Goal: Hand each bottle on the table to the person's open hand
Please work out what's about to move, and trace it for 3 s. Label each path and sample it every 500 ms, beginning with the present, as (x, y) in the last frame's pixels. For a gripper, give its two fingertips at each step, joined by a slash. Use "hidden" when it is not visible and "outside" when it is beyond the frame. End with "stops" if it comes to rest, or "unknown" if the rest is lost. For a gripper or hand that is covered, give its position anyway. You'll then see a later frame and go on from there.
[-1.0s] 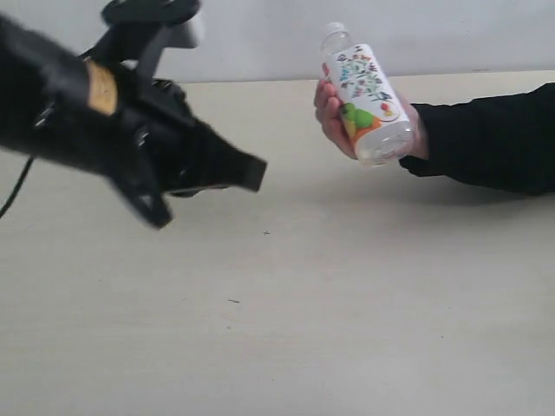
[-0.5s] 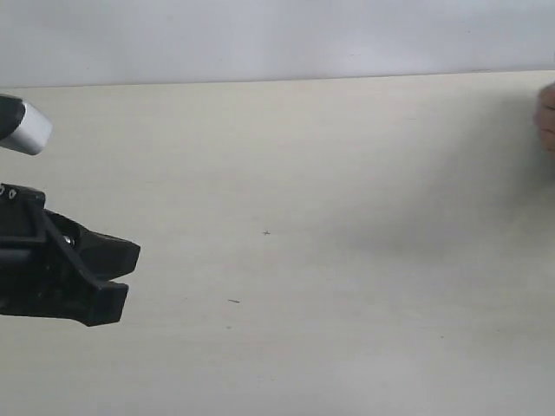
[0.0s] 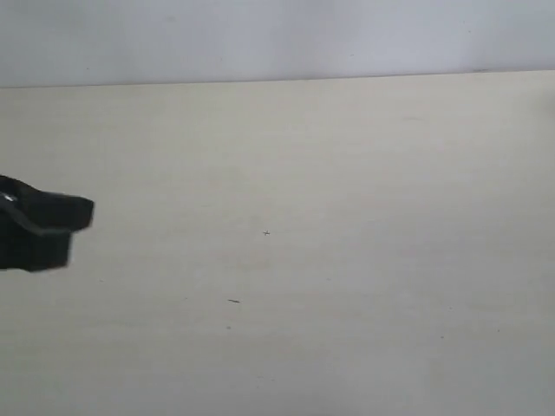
robot's left gripper: (101, 245)/(102, 245) outside outside outside stops

